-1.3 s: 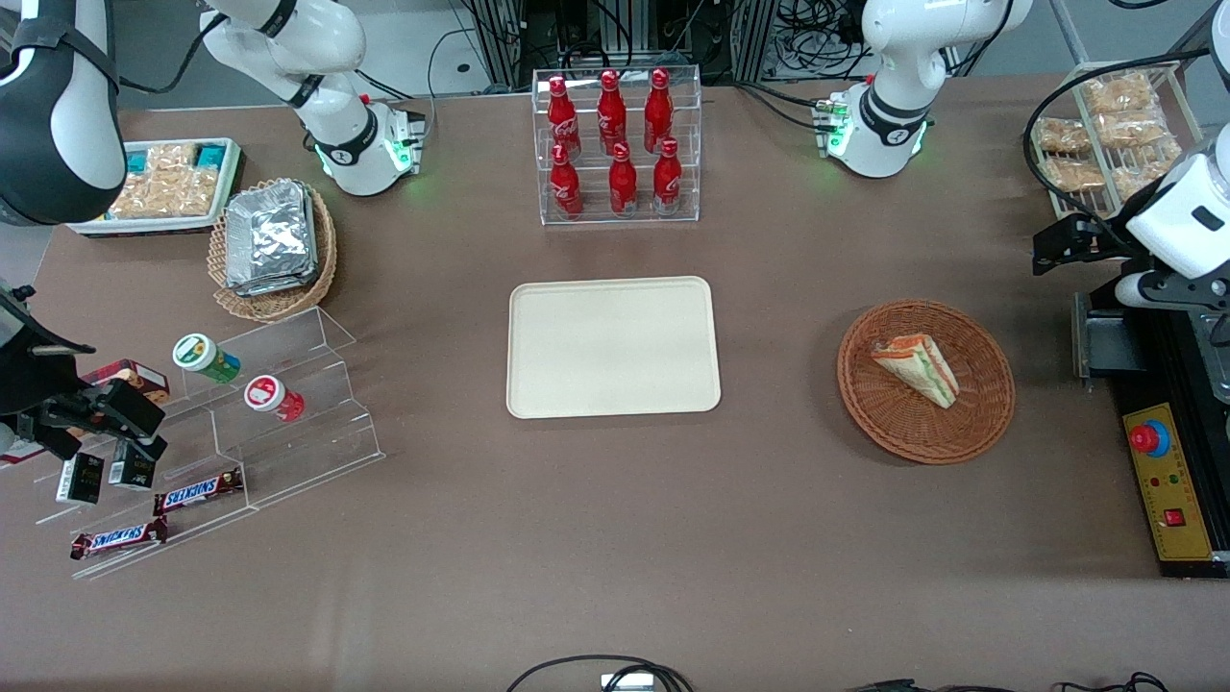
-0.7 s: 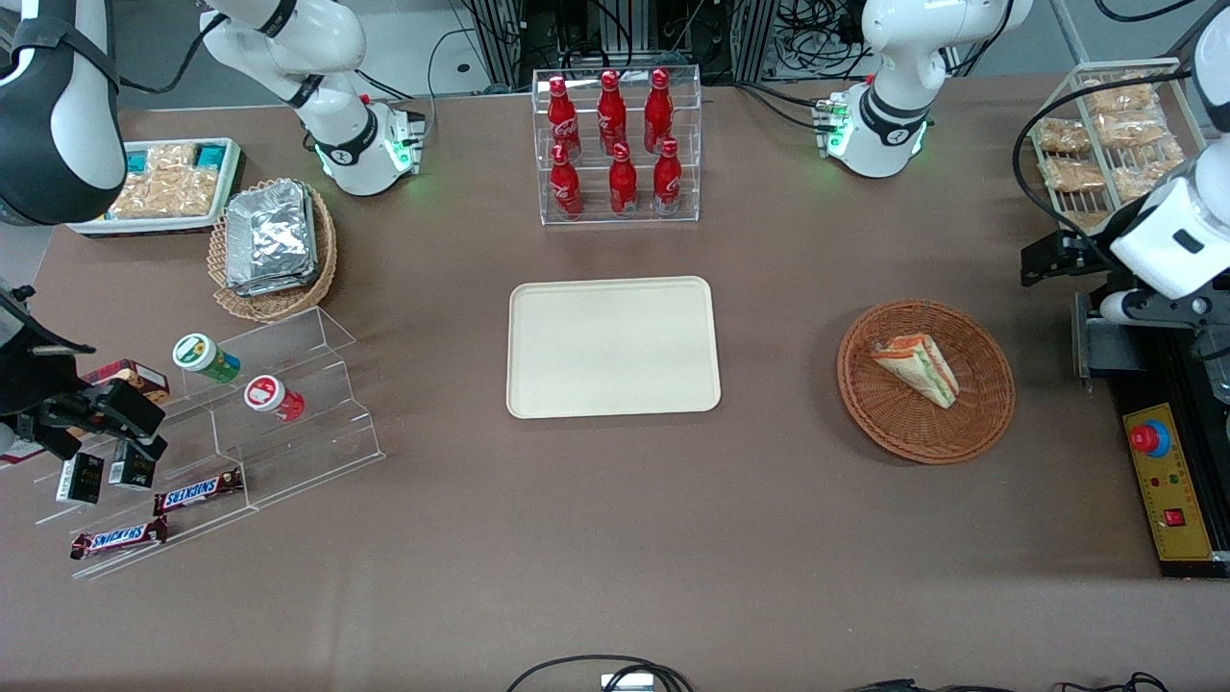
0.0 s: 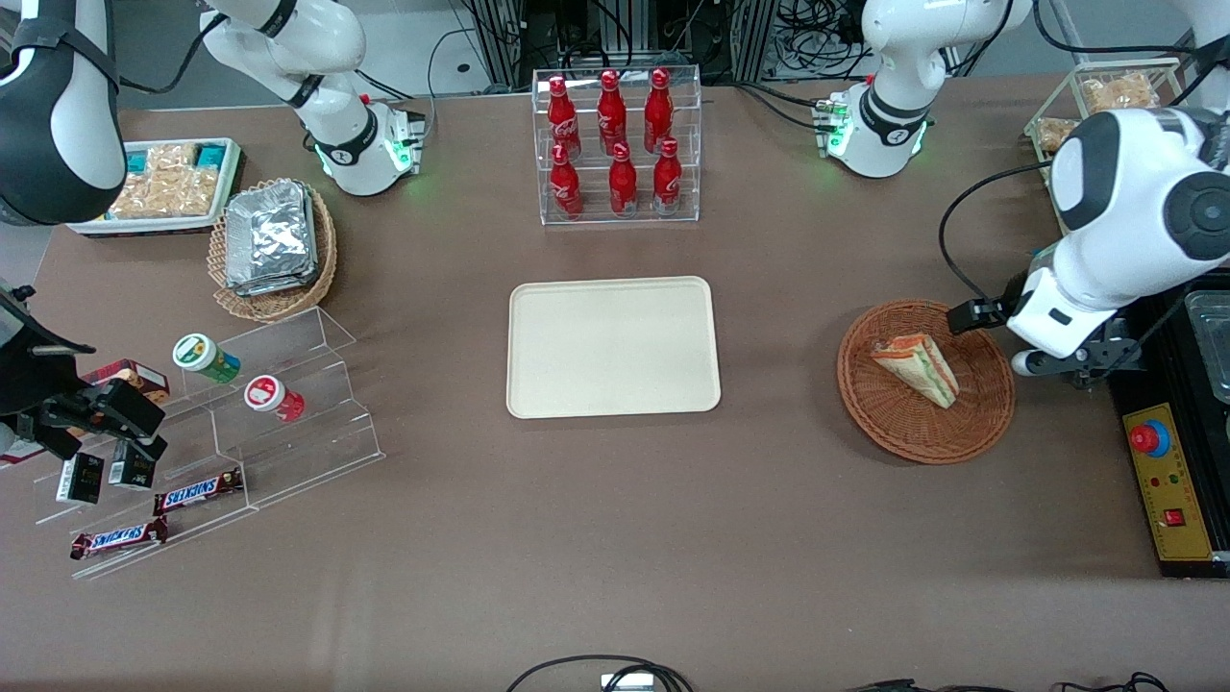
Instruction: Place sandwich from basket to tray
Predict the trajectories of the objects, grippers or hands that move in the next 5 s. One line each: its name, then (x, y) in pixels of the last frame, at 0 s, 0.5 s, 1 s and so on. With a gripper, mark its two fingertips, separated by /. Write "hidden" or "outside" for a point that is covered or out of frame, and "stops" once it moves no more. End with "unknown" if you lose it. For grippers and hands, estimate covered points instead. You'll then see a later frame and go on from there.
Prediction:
triangular sandwich: (919, 367) (919, 367) (919, 367) (919, 367) (919, 367) (919, 367) (895, 366) (850, 365) (805, 364) (736, 348) (684, 333)
gripper: (956, 329)/(1018, 319) (932, 339)/(986, 322) (915, 358)/(961, 334) (900, 365)/(941, 339) (890, 366)/(930, 341) (897, 365)/(923, 348) (911, 361)/(926, 352) (903, 350)/(914, 345) (801, 334)/(813, 332) (718, 316)/(728, 316) (676, 305)/(685, 306)

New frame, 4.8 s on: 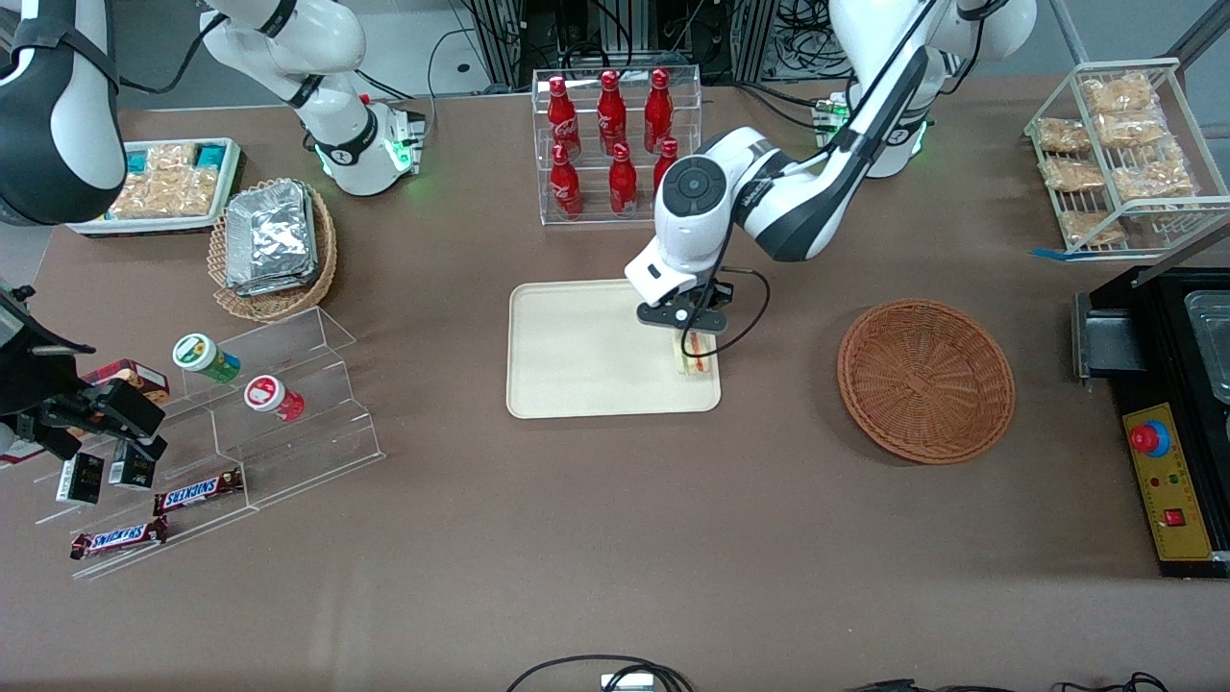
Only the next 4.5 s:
triangular sandwich: (694, 336) (670, 329) stops
gripper: (682, 309)/(692, 310) (666, 304)/(674, 306) (661, 306)/(673, 308) (637, 313)/(684, 316) (671, 353)/(726, 346) (779, 399)/(837, 377) (900, 373)/(968, 353) (967, 331)/(1043, 316) (1012, 284)/(1093, 280) (1012, 265)/(1094, 275)

